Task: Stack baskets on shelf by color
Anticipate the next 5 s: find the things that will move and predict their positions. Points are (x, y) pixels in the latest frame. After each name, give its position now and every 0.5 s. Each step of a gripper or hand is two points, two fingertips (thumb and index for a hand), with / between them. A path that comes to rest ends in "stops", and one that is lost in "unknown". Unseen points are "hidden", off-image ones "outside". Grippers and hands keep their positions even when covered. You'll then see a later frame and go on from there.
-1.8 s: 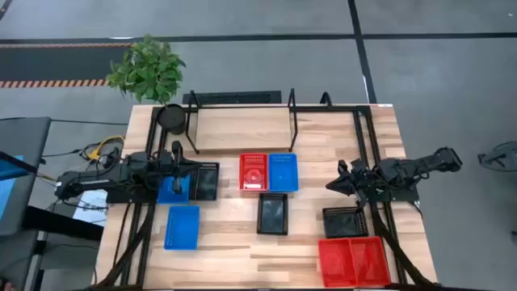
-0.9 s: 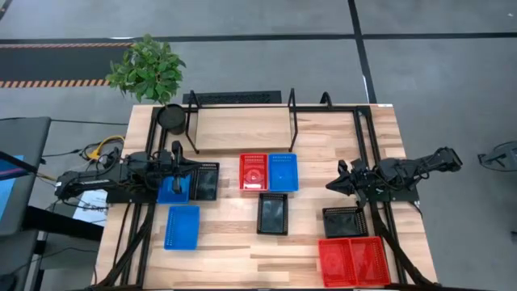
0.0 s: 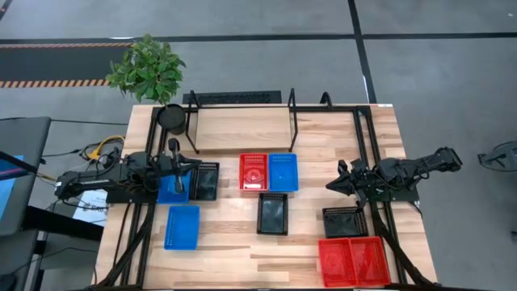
robot's left gripper: (202, 163)/(202, 163) (202, 163)/(202, 163) (201, 158)/(201, 158) (191, 143)/(190, 146) (187, 141)/(181, 153) (194, 163)/(198, 169) (184, 161)/(192, 166) (186, 162)/(193, 168) (186, 161)/(192, 168) (182, 158)/(188, 164) (177, 153)/(181, 159)
robot's right gripper: (326, 186)/(325, 185) (325, 181)/(325, 180) (324, 174)/(324, 173) (337, 153)/(336, 151) (326, 135)/(330, 126) (294, 146)/(303, 140) (295, 163)/(305, 158) (296, 169)/(306, 165) (292, 170)/(302, 167) (287, 167)/(296, 164) (286, 172)/(294, 169)

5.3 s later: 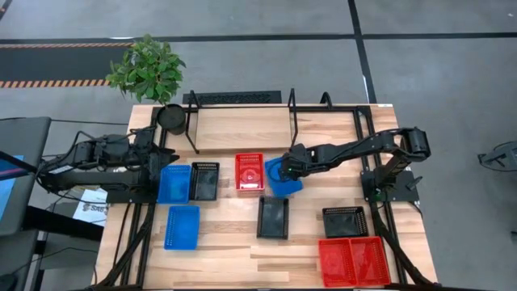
blue plastic basket: (284, 175) (284, 175) (265, 156) (228, 129) (214, 120) (214, 122) (214, 126) stops
black plastic basket: (273, 217) (274, 228) stops
robot's right gripper: (292, 170)/(294, 170) (294, 167)/(294, 167) (278, 149)/(278, 149) (236, 119)/(237, 119) (224, 115)/(224, 115) (226, 118)/(226, 118) (224, 117)/(229, 117) (232, 125)/(238, 122) (265, 173)/(271, 165) (261, 178)/(270, 171) (261, 175)/(270, 171)

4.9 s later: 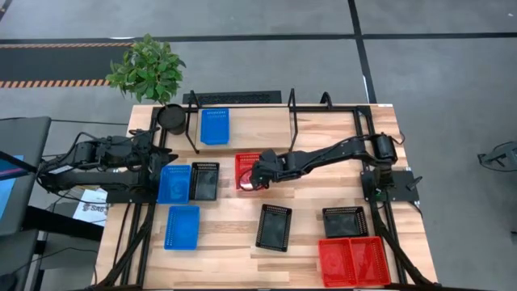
red plastic basket: (250, 171) (253, 172) (254, 177) (250, 162) (247, 128) (246, 124) (248, 121) stops
robot's right gripper: (260, 175)/(269, 170) (263, 175)/(268, 172) (265, 174)/(266, 173) (262, 157)/(262, 156) (259, 124)/(260, 124) (258, 125)/(259, 125) (258, 123)/(260, 124) (258, 118)/(264, 117) (281, 153)/(288, 148) (309, 199)/(316, 191) (325, 216)/(330, 207)

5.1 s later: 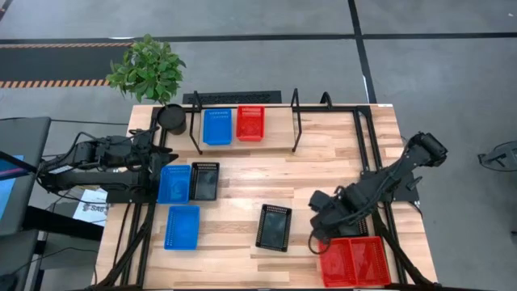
red plastic basket: (337, 262) (337, 262) (337, 262) (337, 262) (337, 262) (337, 262) (332, 260) (317, 238) (294, 190) (272, 142) (258, 114)
robot's right gripper: (319, 222)/(325, 212) (297, 231)/(301, 221) (328, 247)/(330, 235) (325, 239)/(325, 227) (322, 244)/(321, 234) (322, 247)/(320, 237) (322, 241)/(322, 237) (315, 227)/(315, 226) (285, 168)/(285, 168) (262, 101)/(262, 101) (256, 95)/(256, 95)

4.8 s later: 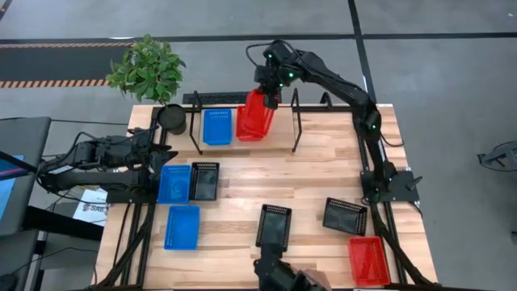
red plastic basket: (258, 113) (257, 116) (255, 119) (254, 120) (254, 120) (254, 122) (254, 123) (254, 126) (254, 126) (251, 126) (249, 126)
human hand: (285, 283)/(289, 268) (281, 280)/(284, 264) (277, 277)/(279, 260) (273, 276)/(275, 258) (270, 276)/(272, 259) (266, 275)/(271, 257) (266, 274)/(271, 256) outside outside (279, 287)/(284, 272) outside
robot's right gripper: (257, 94)/(257, 94) (254, 97)/(254, 96) (252, 101)/(252, 99) (249, 100)/(249, 93) (248, 95)/(248, 93) (248, 96)/(248, 95) (249, 100)/(249, 99) (256, 99)/(257, 98) (274, 117)/(274, 117) (268, 116)/(268, 115) (266, 107)/(266, 107)

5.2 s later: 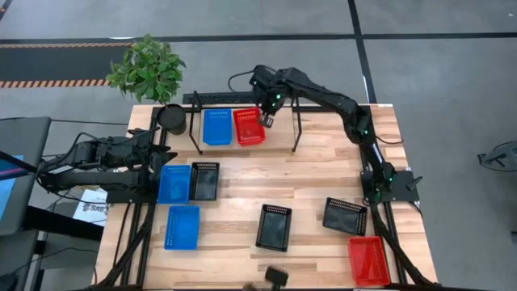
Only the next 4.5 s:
red plastic basket: (369, 261) (369, 261) (369, 261) (369, 261) (369, 261) (369, 261) (369, 261) (362, 254) (344, 236) (326, 219)
black plastic basket: (345, 217) (345, 217) (345, 217) (345, 217) (345, 217) (345, 217) (345, 217) (343, 212) (339, 200) (335, 188)
robot's right gripper: (263, 114)/(263, 113) (249, 151)/(249, 150) (241, 142)/(241, 141) (250, 149)/(250, 147) (288, 187)/(290, 181) (347, 234)/(351, 225) (370, 250)/(374, 241) (368, 248)/(371, 239) (353, 235)/(353, 234) (329, 204)/(330, 203)

